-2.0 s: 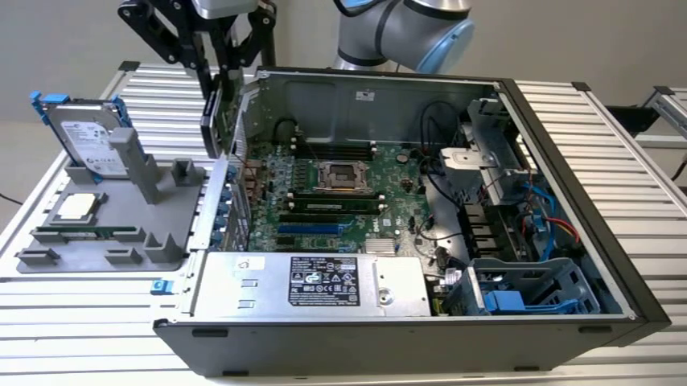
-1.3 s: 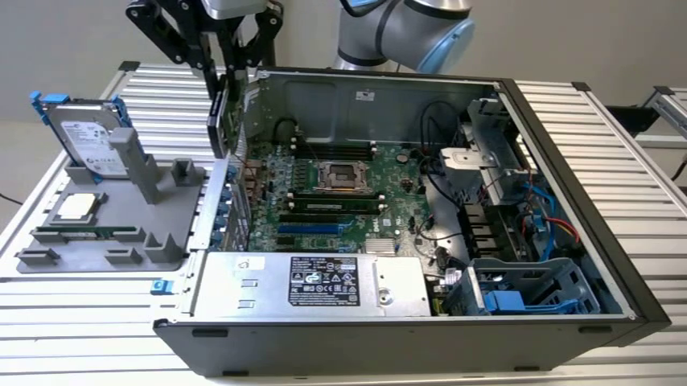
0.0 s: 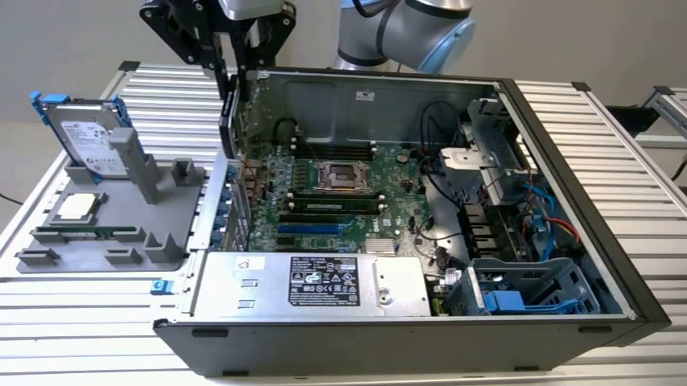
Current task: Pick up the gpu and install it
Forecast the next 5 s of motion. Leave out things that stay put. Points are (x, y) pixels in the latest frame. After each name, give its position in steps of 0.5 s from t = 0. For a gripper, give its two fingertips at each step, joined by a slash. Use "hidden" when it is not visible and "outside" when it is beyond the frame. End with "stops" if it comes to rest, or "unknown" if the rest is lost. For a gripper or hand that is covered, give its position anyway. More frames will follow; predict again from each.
graphics card: (233, 109) (236, 109) (240, 109) (244, 109) (248, 109) (252, 110) (256, 110) (260, 110) (263, 110) (267, 110) (271, 110)
black two-finger gripper: (224, 100)/(246, 100) (229, 100)/(250, 100) (233, 101)/(254, 101) (237, 101)/(257, 101) (241, 101)/(261, 101) (245, 101)/(265, 101) (249, 101)/(269, 101) (252, 101)/(273, 101) (256, 101)/(276, 101) (259, 101)/(280, 102) (263, 101)/(284, 102)

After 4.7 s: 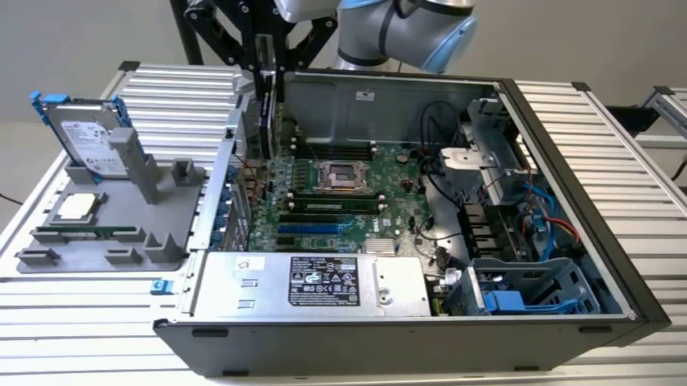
graphics card: (268, 110) (272, 110) (277, 110) (281, 110) (285, 110) (290, 110) (295, 110) (297, 110) (300, 110) (304, 110) (309, 111)
black two-finger gripper: (261, 101)/(281, 102) (265, 101)/(285, 102) (269, 101)/(289, 102) (273, 102)/(293, 102) (276, 102)/(297, 102) (281, 102)/(301, 102) (286, 102)/(306, 103) (288, 102)/(308, 103) (290, 102)/(311, 103) (295, 102)/(315, 103) (299, 102)/(320, 103)

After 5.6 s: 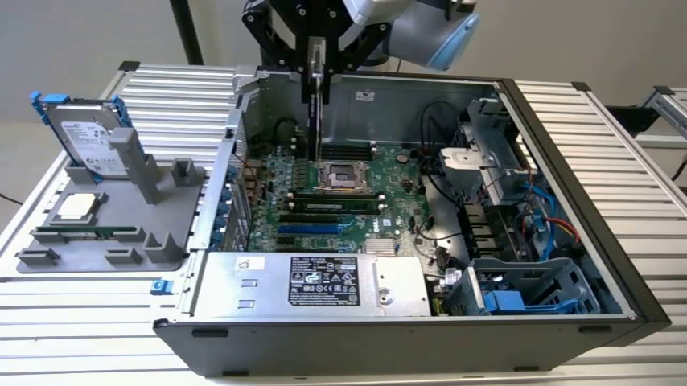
graphics card: (316, 112) (319, 112) (323, 112) (327, 112) (330, 112) (332, 112) stops
black two-finger gripper: (306, 103)/(326, 104) (310, 103)/(330, 104) (313, 103)/(334, 104) (317, 103)/(337, 104) (320, 103)/(341, 104) (322, 103)/(342, 104) stops

